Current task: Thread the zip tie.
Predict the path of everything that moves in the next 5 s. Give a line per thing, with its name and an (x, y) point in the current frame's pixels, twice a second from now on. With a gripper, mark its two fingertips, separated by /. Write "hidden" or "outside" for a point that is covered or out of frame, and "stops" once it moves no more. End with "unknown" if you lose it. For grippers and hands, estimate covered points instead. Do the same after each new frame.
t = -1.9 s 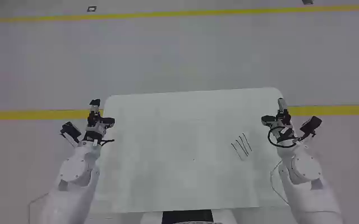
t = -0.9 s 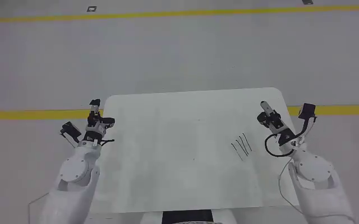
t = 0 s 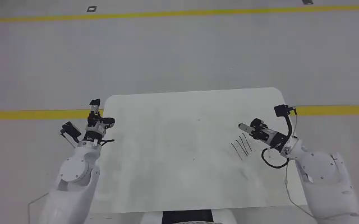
robot's right gripper: (239, 126)/(252, 123) (236, 132)/(255, 121) (232, 140)/(251, 128) (231, 154)/(250, 136) (231, 150)/(251, 134) (231, 149)/(250, 133) (233, 152)/(254, 135) (234, 153)/(255, 136) (234, 153)/(255, 136) (237, 155)/(252, 141) (239, 152)/(246, 145)

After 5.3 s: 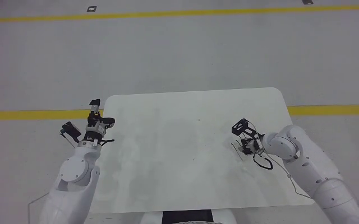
black zip tie: (242, 148) (242, 148) (241, 147) (241, 147) (240, 144) (235, 141) (225, 141) (215, 143) (210, 145) (212, 137) (214, 130)
robot's left gripper: (110, 119)/(96, 100) (110, 119)/(96, 100) (110, 119)/(96, 100) (110, 119)/(96, 100) (110, 119)/(96, 100) (110, 119)/(96, 100) (110, 119)/(96, 100) (110, 119)/(96, 100) (110, 119)/(96, 100) (114, 118)/(103, 100) (137, 114)/(133, 98)
robot's right gripper: (238, 150)/(244, 145) (238, 148)/(242, 145) (238, 147)/(240, 144) (237, 146)/(240, 144) (239, 143)/(239, 143) (234, 136)/(234, 136) (230, 138)/(230, 138) (213, 141)/(213, 140) (208, 143)/(208, 143) (211, 134)/(211, 134) (213, 126)/(213, 126)

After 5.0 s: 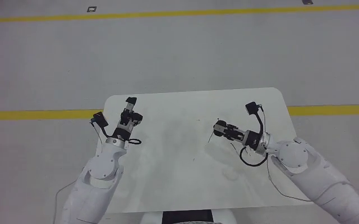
black zip tie: (214, 130) (215, 122) (215, 118) (215, 117) (215, 117) (214, 118) (212, 119) (210, 120) (209, 121) (208, 122) (206, 122)
robot's left gripper: (137, 114)/(133, 98) (147, 107)/(148, 95) (163, 102)/(171, 95) (168, 104)/(187, 111) (177, 103)/(199, 120) (180, 103)/(201, 132) (187, 108)/(208, 137) (188, 109)/(209, 138) (189, 110)/(210, 139) (197, 115)/(208, 131) (201, 119)/(206, 127)
robot's right gripper: (213, 126)/(213, 126) (216, 118)/(216, 118) (216, 114)/(216, 115) (217, 113)/(217, 114) (216, 113)/(216, 114) (215, 115)/(215, 115) (212, 117)/(212, 117) (210, 117)/(210, 117) (208, 118)/(208, 118) stops

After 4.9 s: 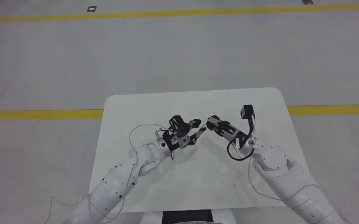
black zip tie: (206, 122) (205, 123) (204, 122) (203, 128) (202, 133) (203, 136) (203, 142) (204, 145) stops
robot's left gripper: (201, 120)/(206, 126) (203, 123)/(203, 123) (201, 122)/(201, 122) (200, 125)/(200, 126) (200, 132)/(200, 132) (200, 136)/(200, 137) (202, 143)/(203, 143) (205, 143)/(205, 143) (204, 144)/(204, 144) (203, 147)/(203, 147) (201, 147)/(201, 147)
robot's right gripper: (208, 118)/(208, 119) (206, 120)/(206, 120) (208, 118)/(208, 120) (220, 119)/(221, 126) (219, 123)/(223, 127) (222, 129)/(226, 133) (221, 130)/(224, 134) (226, 135)/(220, 141) (226, 140)/(218, 146) (228, 138)/(211, 149) (222, 140)/(214, 146)

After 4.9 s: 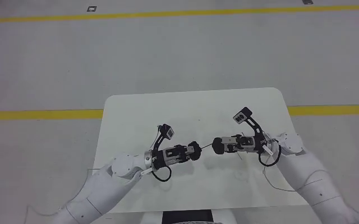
robot's right gripper: (224, 139)/(213, 147) (219, 143)/(215, 146) (216, 144)/(214, 146) (214, 143)/(213, 144) (214, 141)/(212, 143) (213, 143)/(213, 143) (214, 143)/(214, 143) (211, 144)/(211, 144) (210, 143)/(210, 143) (209, 146)/(208, 146) (208, 147)/(208, 147)

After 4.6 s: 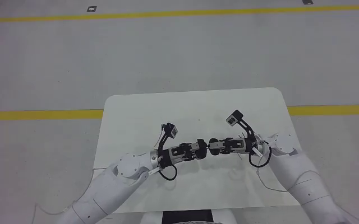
robot's left gripper: (206, 147)/(205, 142) (206, 147)/(206, 143) (207, 147)/(207, 145) (207, 149)/(208, 146) (208, 149)/(209, 147) (209, 149)/(209, 148) (208, 147)/(208, 146) (208, 147)/(208, 147) (204, 144)/(204, 144) (205, 151)/(205, 151) (208, 151)/(208, 151)
robot's right gripper: (208, 147)/(208, 147) (208, 147)/(208, 147) (208, 147)/(208, 147) (210, 144)/(210, 144) (209, 143)/(209, 143) (208, 145)/(208, 145) (207, 146)/(207, 146) (207, 146)/(207, 147) (216, 138)/(212, 142) (233, 129)/(223, 138) (233, 129)/(223, 138)

